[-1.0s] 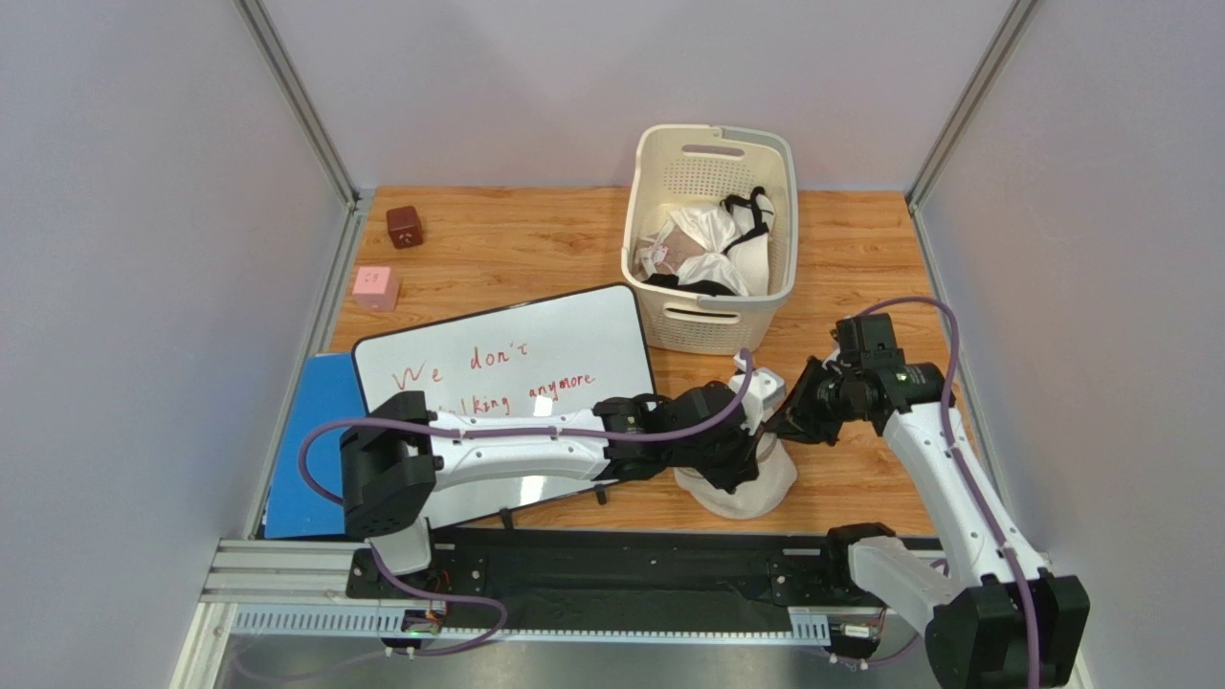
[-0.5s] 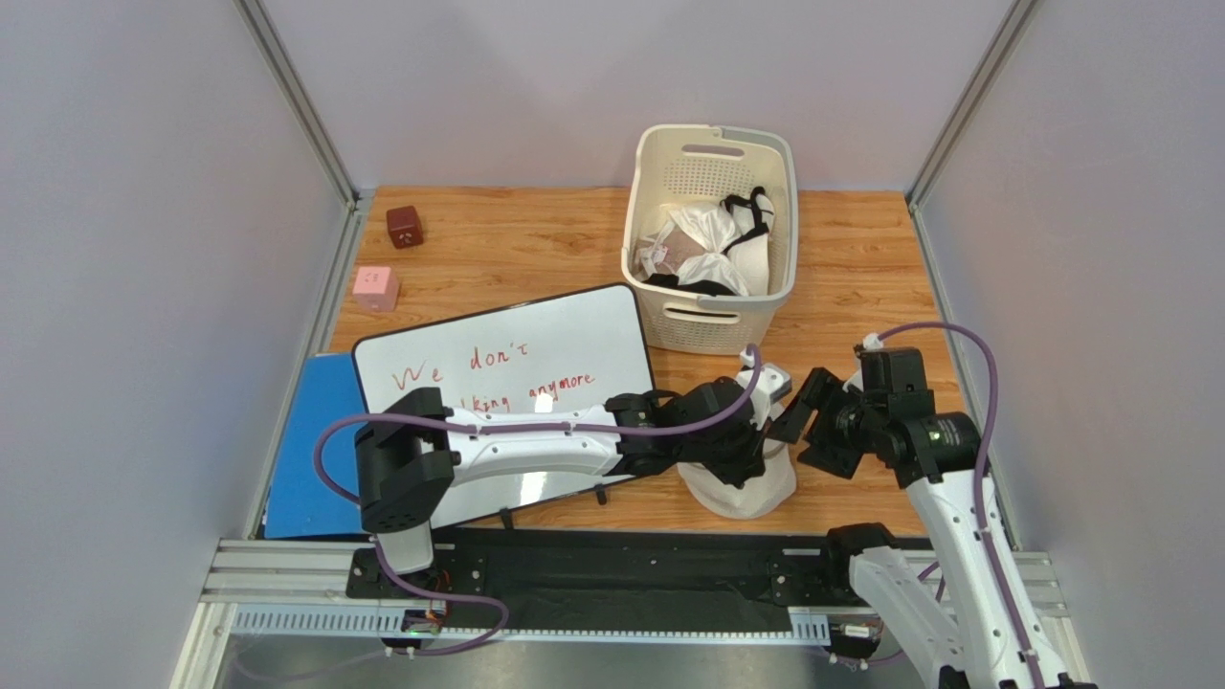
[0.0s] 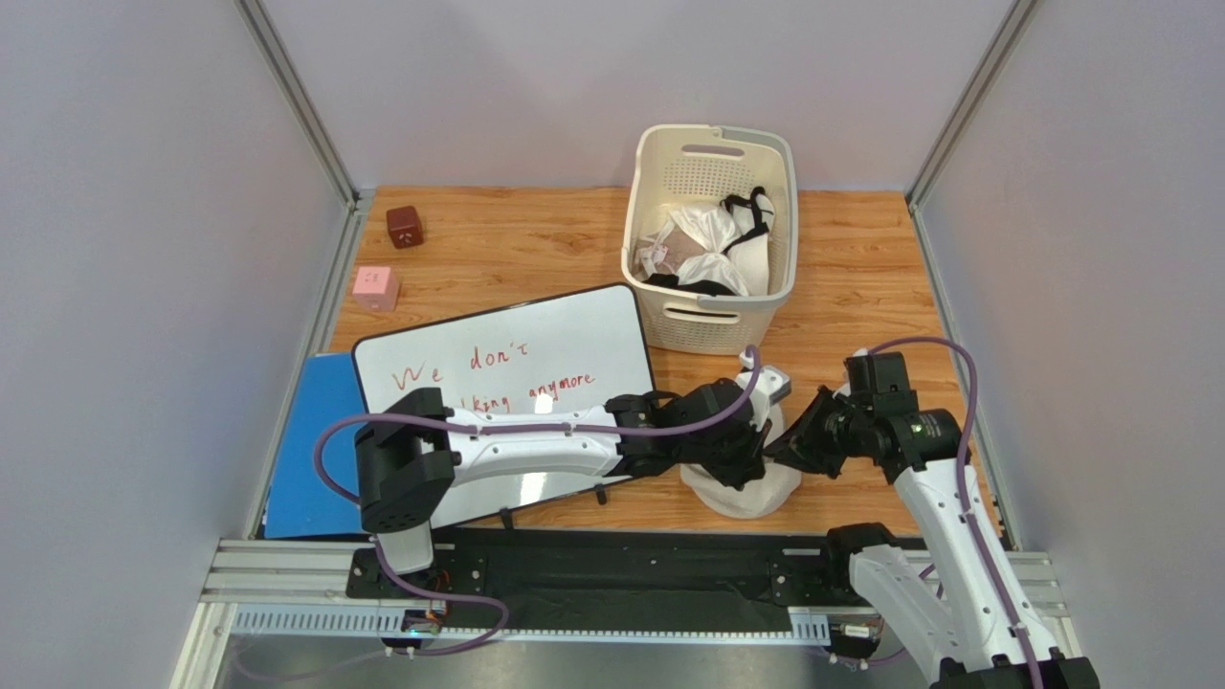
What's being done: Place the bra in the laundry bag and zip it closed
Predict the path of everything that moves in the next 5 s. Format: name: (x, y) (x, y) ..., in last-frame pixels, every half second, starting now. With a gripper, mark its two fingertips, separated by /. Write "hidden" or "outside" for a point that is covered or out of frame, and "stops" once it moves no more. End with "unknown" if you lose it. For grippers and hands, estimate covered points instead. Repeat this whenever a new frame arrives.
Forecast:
white round mesh laundry bag: (741, 465) (750, 451) (754, 438) (745, 450) (748, 443) (757, 434) (735, 448) (737, 461) (737, 456) (739, 445) (737, 440)
robot's left gripper: (762, 474)/(762, 474) (715, 460)/(715, 460) (737, 469)/(737, 469) (759, 464)/(759, 464) (763, 467)/(763, 467) (717, 465)/(717, 465) (772, 469)/(772, 469) (775, 459)/(775, 459) (774, 465)/(774, 465) (694, 437)/(694, 437) (686, 421)/(686, 421)
robot's right gripper: (769, 454)/(769, 454) (773, 444)/(773, 444) (785, 435)/(786, 436) (778, 421)/(820, 449) (774, 450)/(782, 458) (793, 445)/(793, 445) (784, 426)/(796, 435) (781, 431)/(817, 457) (784, 449)/(784, 449) stops

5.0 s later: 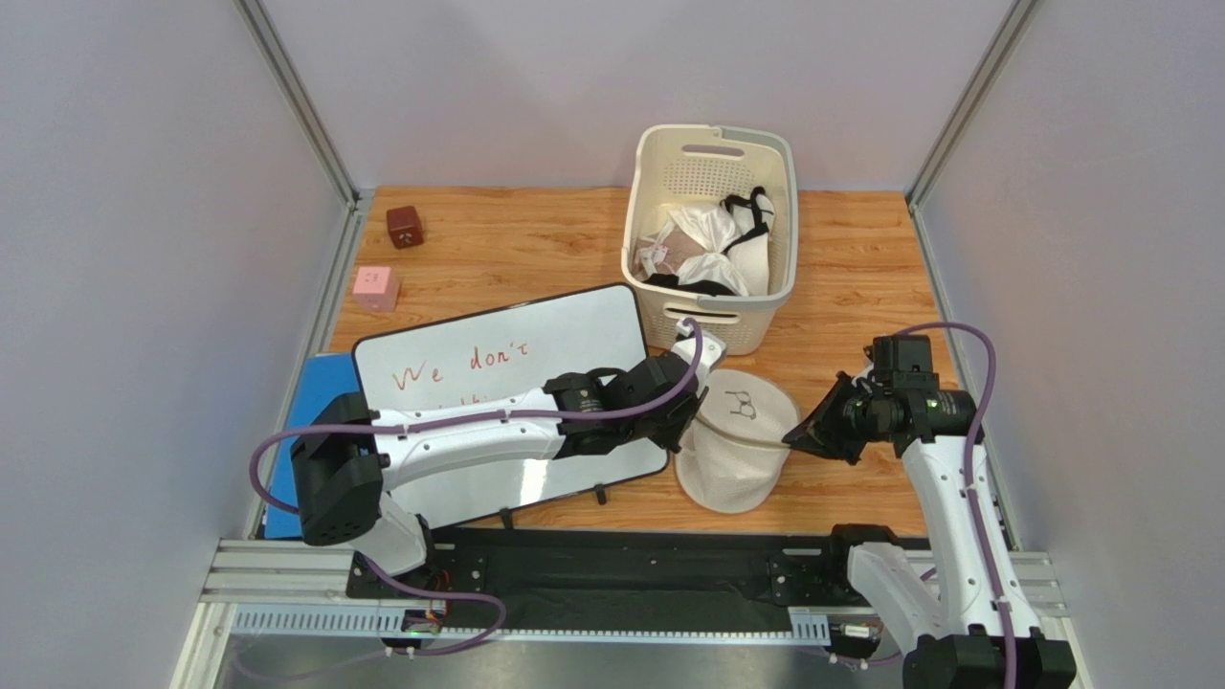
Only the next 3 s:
white round mesh laundry bag: (737, 440) (745, 430) (798, 419) (835, 416) stops
robot's left gripper: (686, 421)/(686, 421) (694, 402)/(694, 402) (689, 391)/(707, 402) (659, 429)/(678, 440) (620, 451)/(636, 462) (588, 497)/(594, 512) (588, 519)/(589, 535)
robot's right gripper: (789, 441)/(789, 441) (792, 439)/(792, 439) (840, 423)/(840, 423) (841, 350)/(888, 394) (707, 411)/(765, 415) (700, 473)/(739, 467) (707, 479)/(744, 482)

